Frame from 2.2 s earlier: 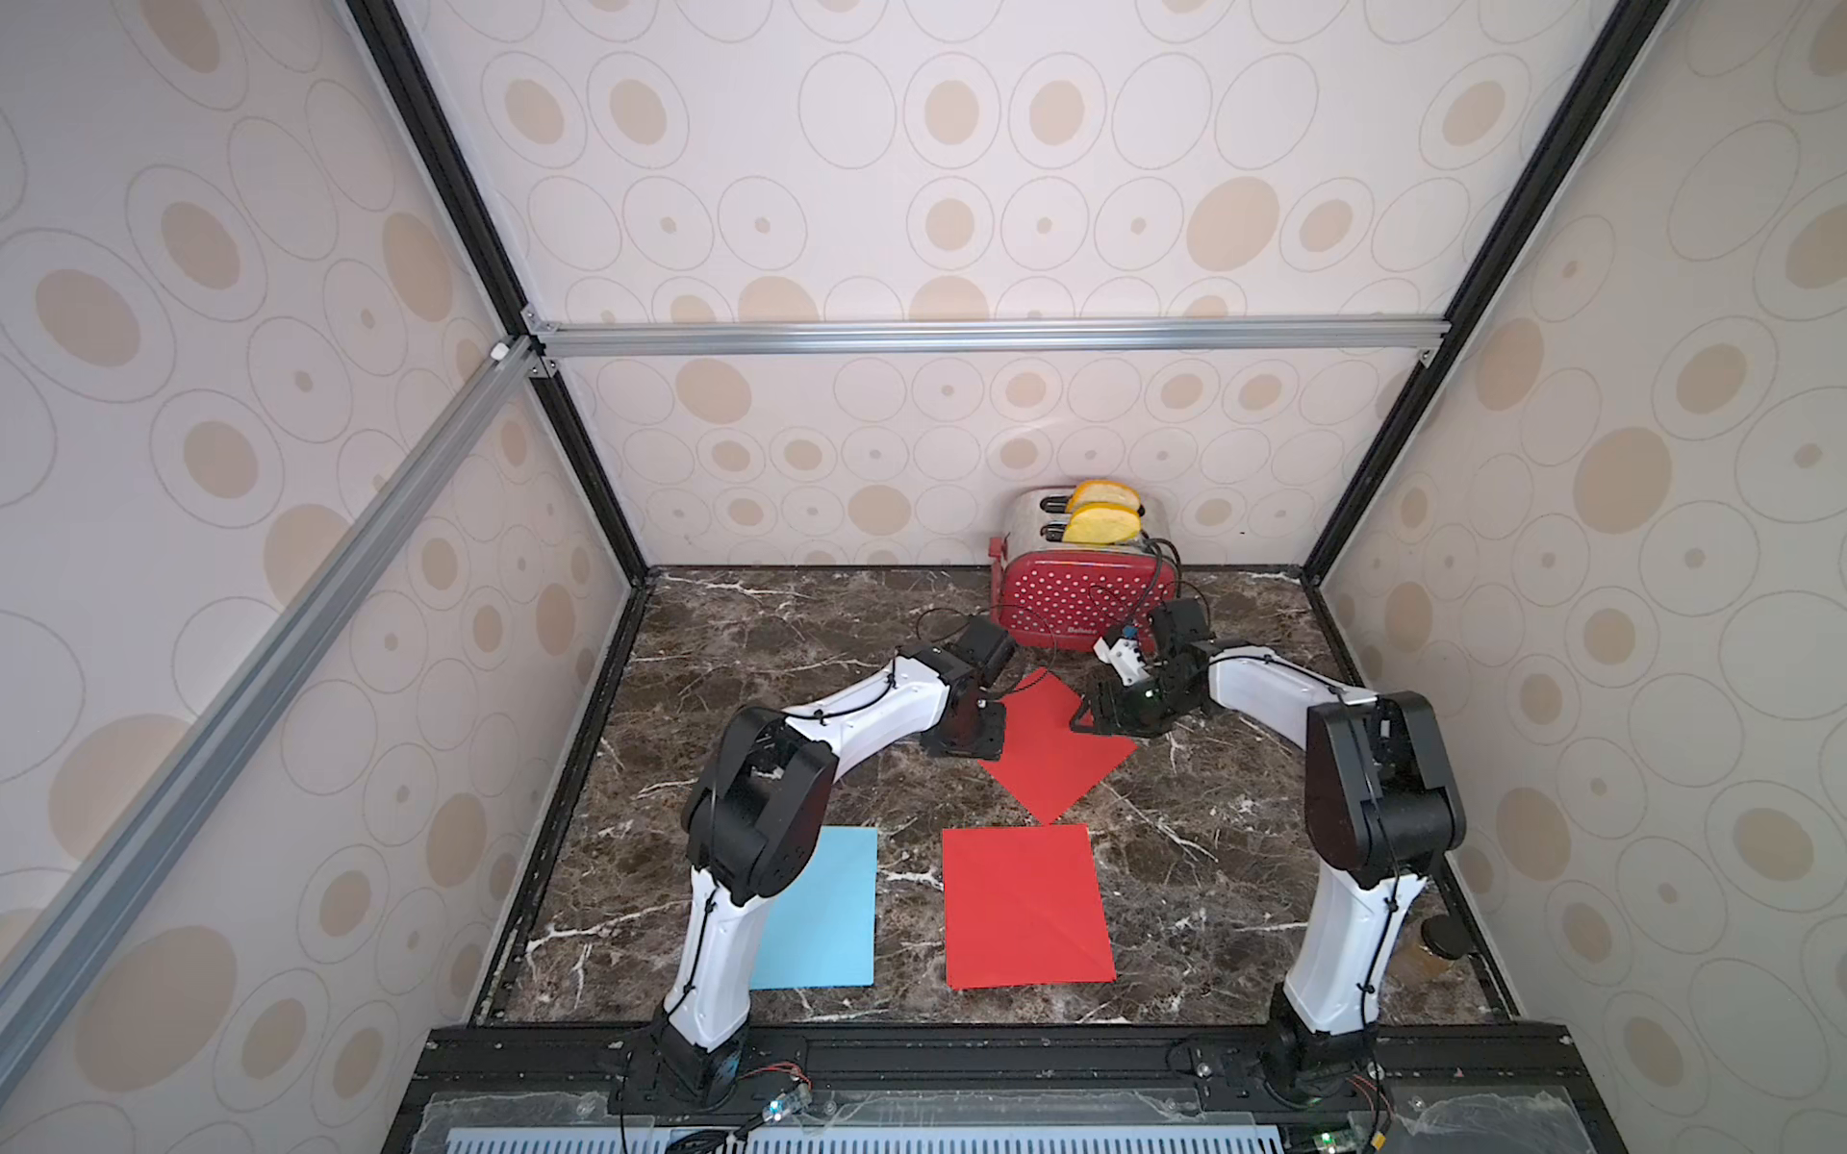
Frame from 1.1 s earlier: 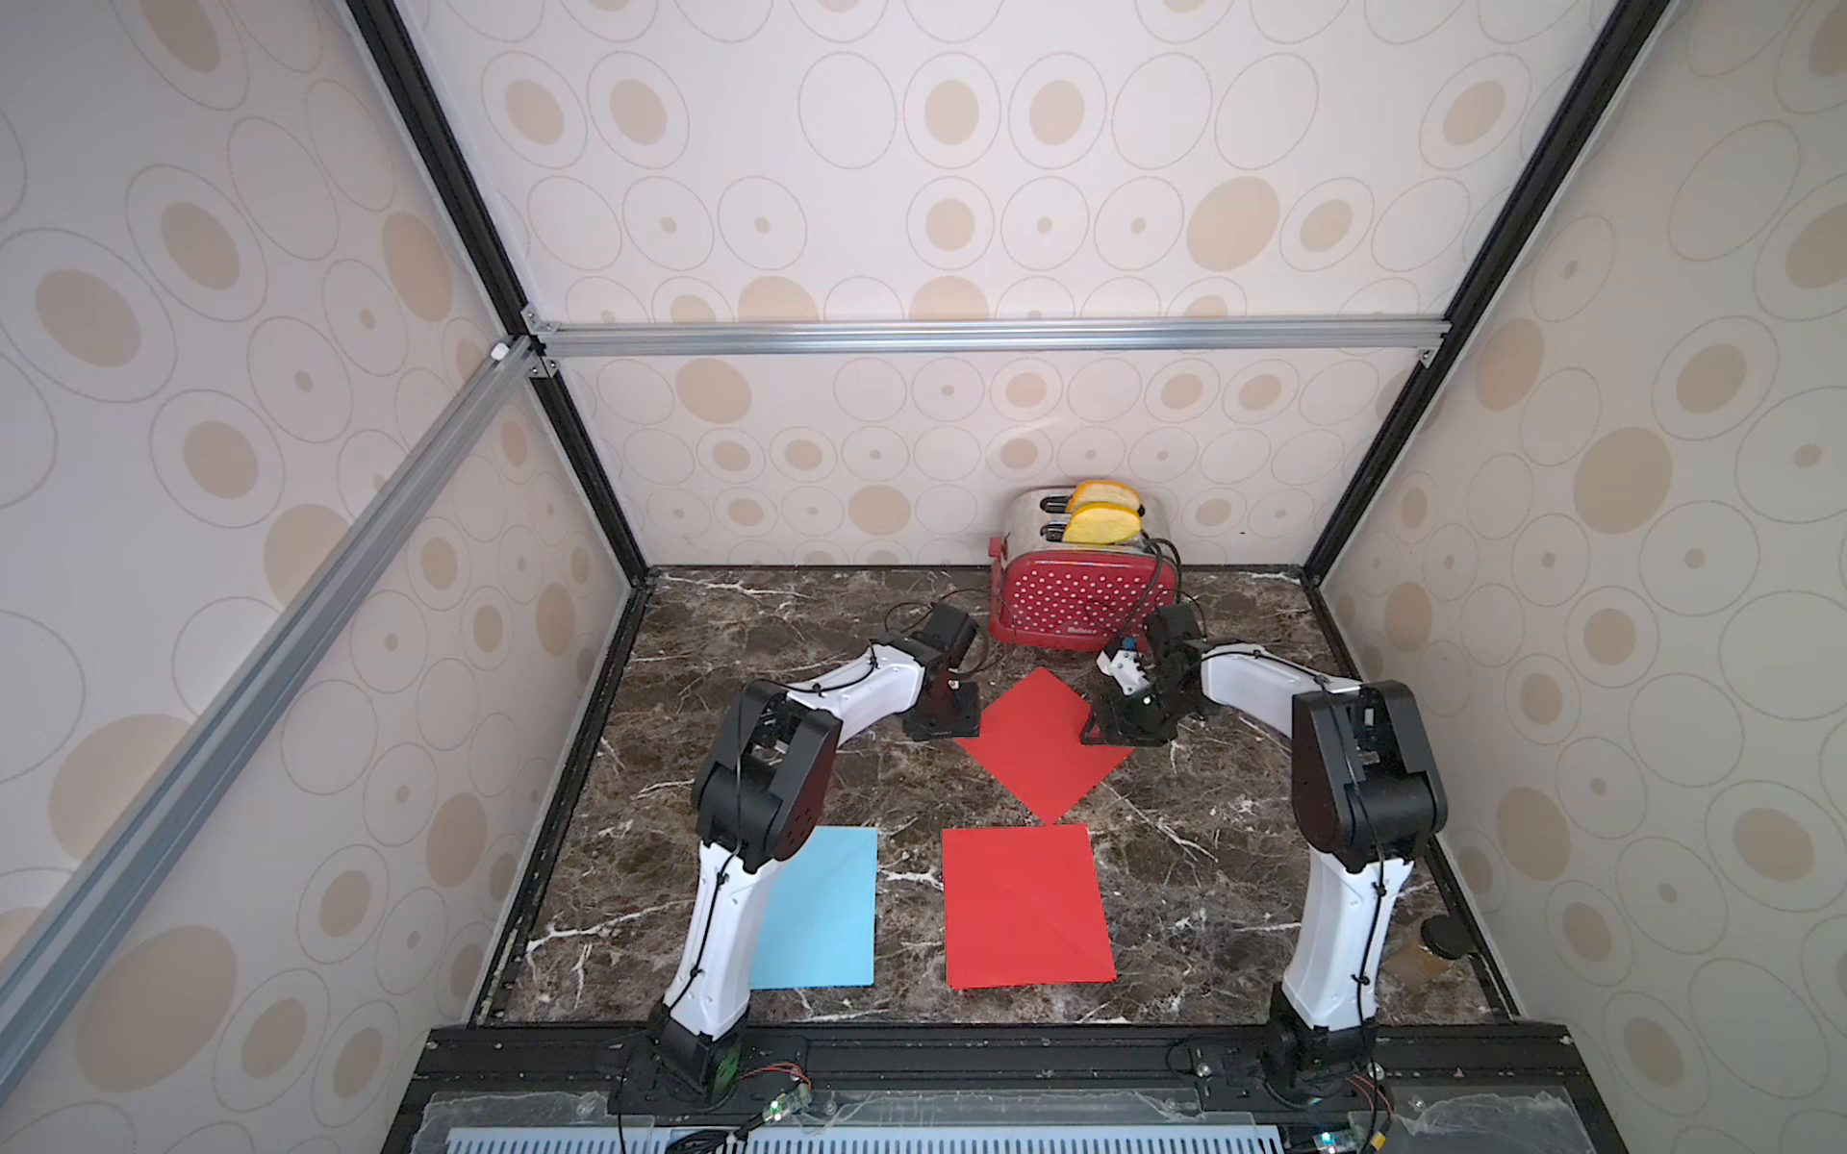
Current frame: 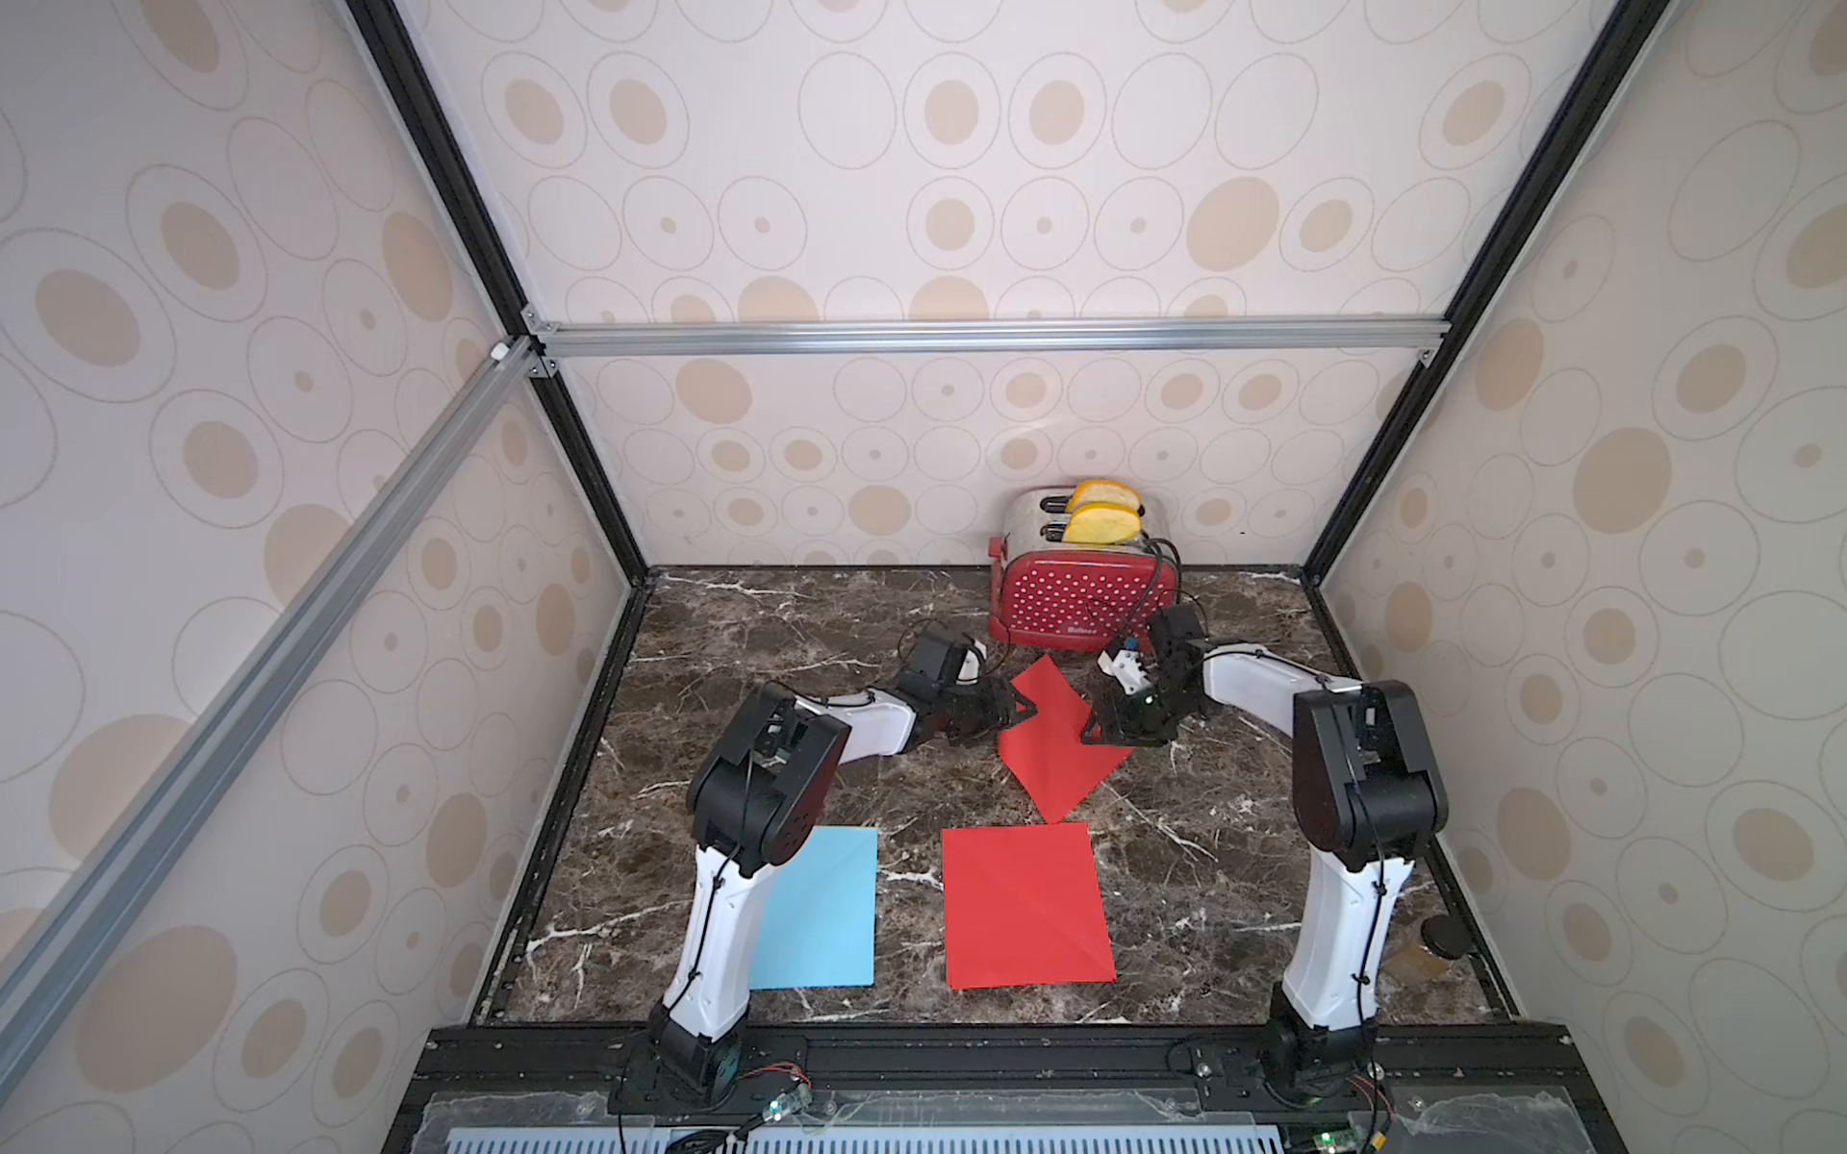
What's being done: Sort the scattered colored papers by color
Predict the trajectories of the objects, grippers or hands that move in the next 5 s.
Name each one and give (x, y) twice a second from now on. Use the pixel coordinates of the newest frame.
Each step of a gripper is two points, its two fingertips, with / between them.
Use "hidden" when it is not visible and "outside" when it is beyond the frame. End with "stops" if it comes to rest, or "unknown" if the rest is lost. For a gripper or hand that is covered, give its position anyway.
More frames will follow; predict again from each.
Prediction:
red paper sheet: (1053, 741) (1053, 739) (1048, 742) (1047, 716) (1045, 658) (1101, 720) (1095, 827) (1054, 913) (1044, 917) stops
left gripper: (1036, 710)/(1022, 692) (1021, 694)/(1030, 680) (1015, 725)/(1006, 711) (1010, 703)/(1005, 692) (1034, 634)/(1031, 625) (1096, 690)/(1093, 681) (1065, 791)/(1065, 783) (1022, 870)/(1028, 861) (1012, 874)/(1018, 866) (1007, 863)/(1013, 857) (993, 863)/(1002, 856)
right gripper: (1082, 744)/(1079, 736) (1082, 744)/(1079, 736) (1081, 741)/(1078, 732) (1077, 717)/(1075, 705) (1106, 706)/(1105, 690) (1147, 735)/(1144, 721) (1169, 755)/(1167, 740) (1149, 785)/(1149, 771) (1115, 821)/(1115, 807) (1105, 819)/(1105, 807) (1089, 829)/(1089, 818)

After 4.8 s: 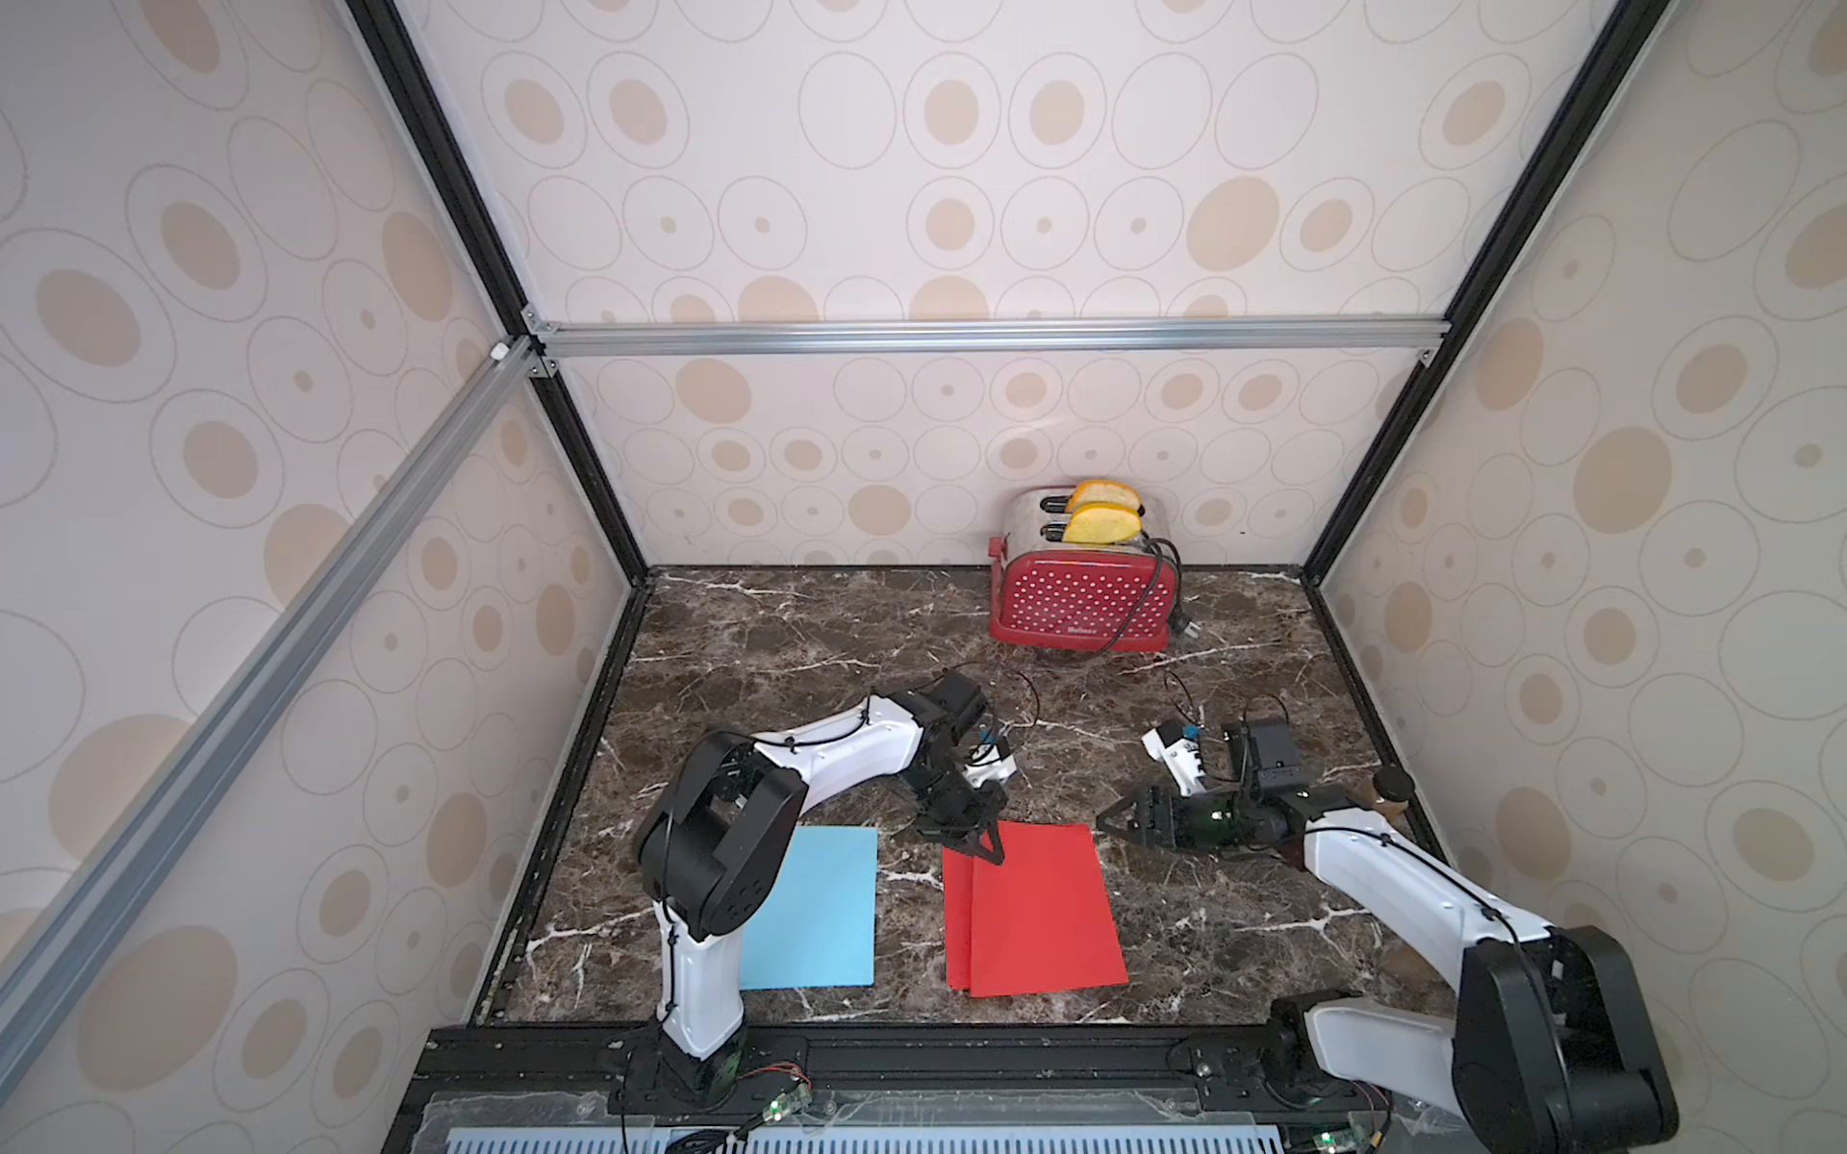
left gripper: (996, 865)/(1004, 857) (990, 860)/(998, 854) (988, 856)/(997, 850) (985, 854)/(994, 848) (987, 855)/(996, 848) (984, 851)/(992, 842) (955, 791)/(970, 780) (867, 739)/(883, 722) (725, 736)/(803, 728) (667, 756)/(780, 752) (671, 755)/(778, 749)
right gripper: (1097, 825)/(1097, 814) (1076, 834)/(1076, 825) (1068, 846)/(1066, 837) (1065, 851)/(1062, 842) (1065, 851)/(1062, 842) (1065, 851)/(1062, 842) (1065, 851)/(1062, 842) (1073, 782)/(1070, 768) (1140, 763)/(1134, 739) (1195, 823)/(1197, 794) (1201, 784)/(1268, 772)

